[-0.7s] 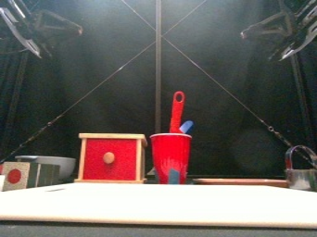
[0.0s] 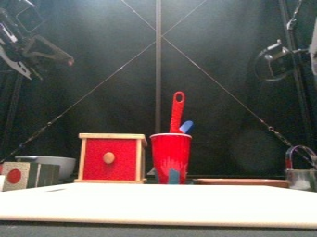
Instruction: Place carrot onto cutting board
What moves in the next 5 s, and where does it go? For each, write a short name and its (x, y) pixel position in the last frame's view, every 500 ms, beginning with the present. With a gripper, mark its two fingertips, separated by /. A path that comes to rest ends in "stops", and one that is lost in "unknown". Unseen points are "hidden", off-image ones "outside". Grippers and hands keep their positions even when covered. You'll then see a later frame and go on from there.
orange toy carrot: hidden hidden hidden hidden hidden hidden (217, 152) (189, 172) (184, 177) stops
left gripper: (71, 63)/(72, 60) (70, 63)/(71, 60) (68, 63)/(70, 60) (67, 63)/(69, 60) (66, 65)/(68, 62) (64, 70)/(66, 67) (61, 76)/(63, 73) (67, 77)/(69, 74) (73, 80)/(75, 77) stops
right gripper: outside outside outside outside outside outside (195, 145)/(226, 148) (166, 171)/(202, 172) (156, 177)/(203, 179) (179, 154)/(215, 160) (212, 123)/(229, 135)

